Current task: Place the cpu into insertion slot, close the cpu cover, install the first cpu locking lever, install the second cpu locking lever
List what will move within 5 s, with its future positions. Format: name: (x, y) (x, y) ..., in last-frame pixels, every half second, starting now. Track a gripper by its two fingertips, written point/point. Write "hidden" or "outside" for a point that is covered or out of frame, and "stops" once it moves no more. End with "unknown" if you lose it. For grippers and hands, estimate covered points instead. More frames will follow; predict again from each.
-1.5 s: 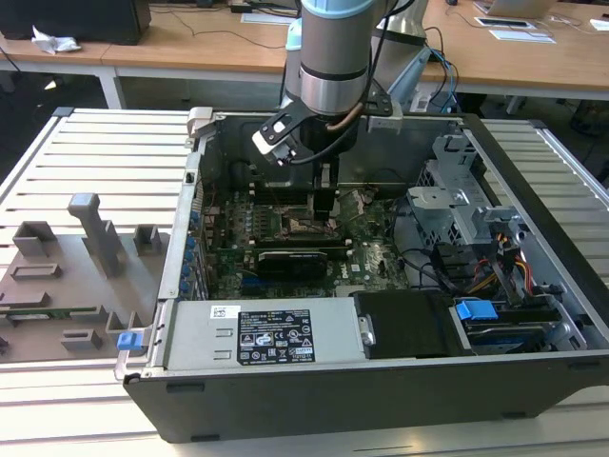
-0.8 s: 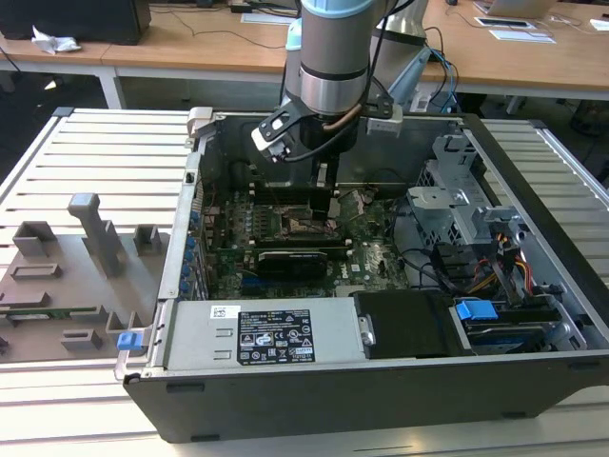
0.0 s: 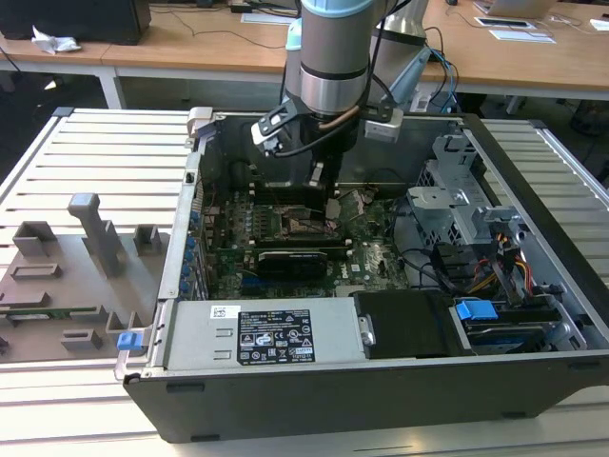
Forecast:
silver square CPU: (323, 207) (323, 207) (323, 207) (324, 207) (324, 207) (324, 207) (324, 207) (324, 207) (324, 207) (314, 207) (310, 208)
gripper: (319, 220)/(326, 201) (319, 220)/(327, 202) (318, 220)/(328, 202) (318, 220)/(328, 202) (318, 220)/(328, 202) (319, 220)/(326, 201) (321, 220)/(324, 201) (324, 220)/(321, 200) (324, 220)/(320, 200) (313, 221)/(309, 201) (311, 221)/(307, 201)

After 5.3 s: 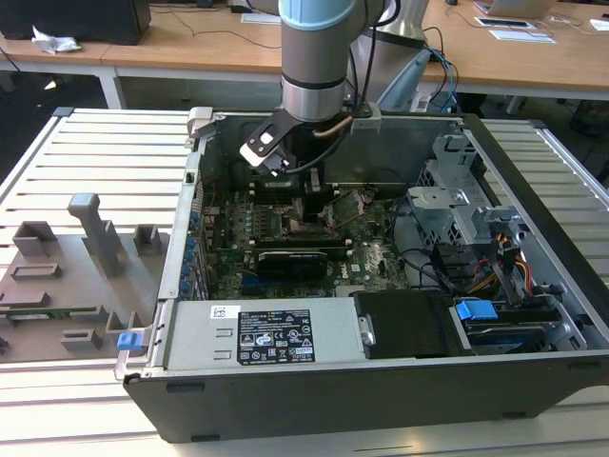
gripper: (310, 222)/(306, 202) (308, 223)/(305, 204) (308, 224)/(305, 205) (307, 228)/(304, 209) (306, 229)/(304, 211) stops

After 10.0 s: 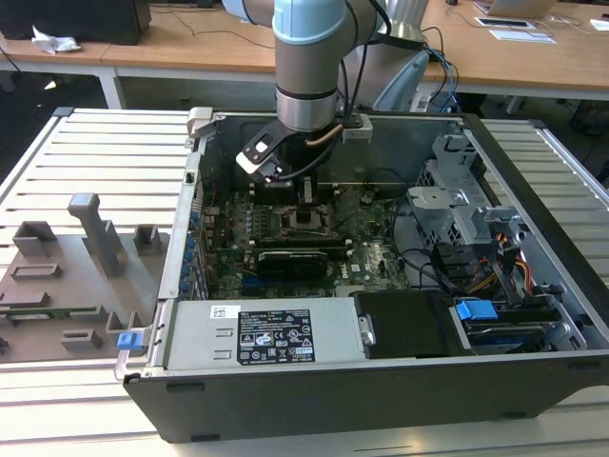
gripper: (303, 222)/(303, 222) (307, 222)/(307, 222) (312, 220)/(312, 220) (312, 215)/(312, 214) (313, 207)/(313, 207) (314, 202)/(314, 202) (315, 197)/(315, 197) (316, 190)/(316, 189) stops

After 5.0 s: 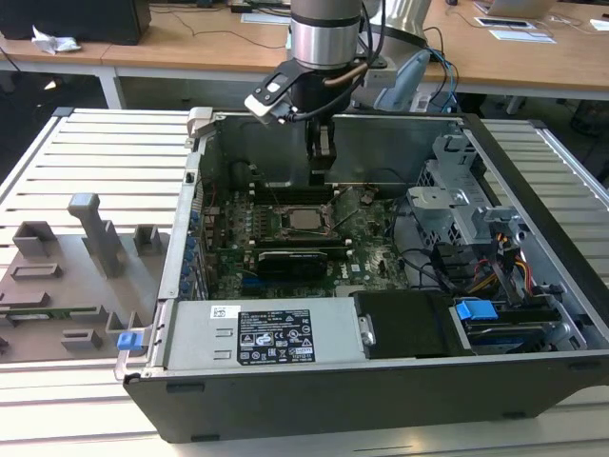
gripper: (316, 186)/(316, 185) (318, 186)/(317, 185) (327, 186)/(327, 185) (344, 186)/(344, 185) (352, 186)/(352, 185) (359, 185)/(359, 185) (363, 185)/(363, 185) (375, 183)/(374, 183) (382, 183)/(382, 182) (384, 184)/(384, 184) (385, 187)/(385, 187)

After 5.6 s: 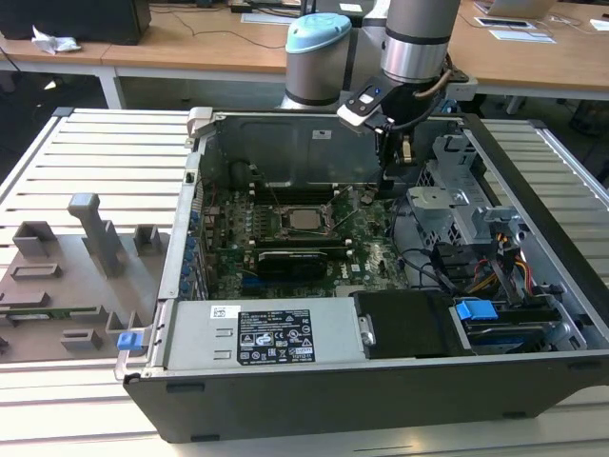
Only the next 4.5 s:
gripper: (383, 191)/(383, 191) (383, 194)/(383, 194) (382, 196)/(382, 196) (382, 198)/(382, 198) (381, 199)/(381, 199) (381, 201)/(381, 201) (380, 204)/(380, 203) (377, 205)/(377, 205) (369, 205)/(369, 205) (364, 205)/(364, 204)

